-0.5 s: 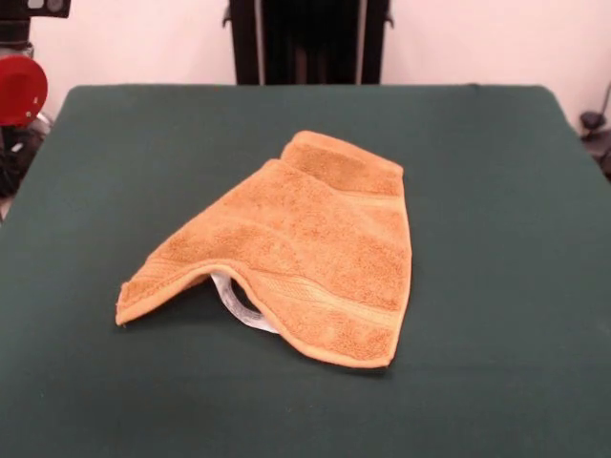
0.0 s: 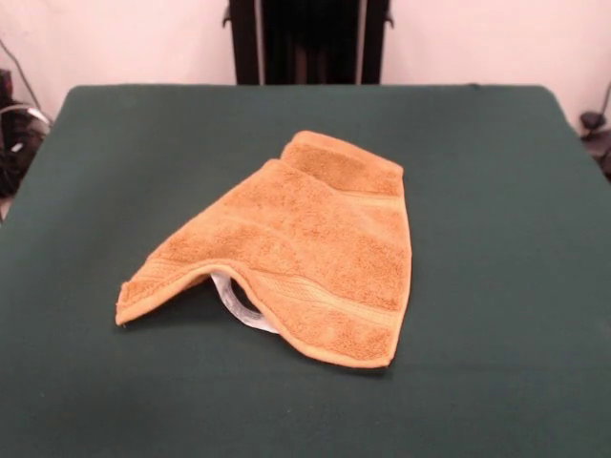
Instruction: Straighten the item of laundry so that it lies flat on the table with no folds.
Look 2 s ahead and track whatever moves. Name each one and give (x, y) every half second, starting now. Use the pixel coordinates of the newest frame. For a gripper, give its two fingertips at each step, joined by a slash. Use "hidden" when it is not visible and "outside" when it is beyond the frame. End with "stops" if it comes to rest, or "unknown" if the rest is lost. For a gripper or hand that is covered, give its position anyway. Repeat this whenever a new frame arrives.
gripper: outside outside (162, 270)/(114, 260) (293, 305)/(245, 298) (374, 306)/(330, 293)

